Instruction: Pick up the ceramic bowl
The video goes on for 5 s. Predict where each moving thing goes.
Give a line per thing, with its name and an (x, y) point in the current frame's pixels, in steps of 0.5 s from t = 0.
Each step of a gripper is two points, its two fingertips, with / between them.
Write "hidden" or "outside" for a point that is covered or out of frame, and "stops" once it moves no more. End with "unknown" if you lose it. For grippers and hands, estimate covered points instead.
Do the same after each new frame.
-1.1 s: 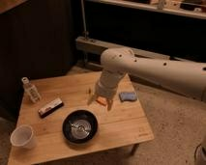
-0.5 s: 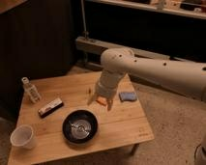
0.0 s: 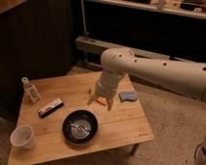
robot's right gripper: (89, 102)/(109, 107) (89, 102)/(109, 107) (90, 101)/(110, 106) (96, 99)/(110, 97) (95, 100)/(109, 97) (94, 102)/(106, 102) (89, 110)/(102, 109) (88, 114)/(101, 114) (90, 117)/(103, 117) (90, 116)/(103, 116) (90, 117)/(100, 116)

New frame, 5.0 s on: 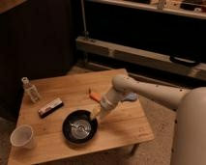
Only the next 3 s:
black ceramic bowl: (80, 127) (80, 127) (80, 127) (80, 127) (79, 127) (78, 125) (79, 117)
robot's right gripper: (90, 117)/(100, 116) (90, 117)/(100, 117) (89, 119)/(98, 118) (87, 121)/(97, 120) (87, 121)/(96, 121) (90, 122)/(93, 121) (95, 109)/(98, 109)

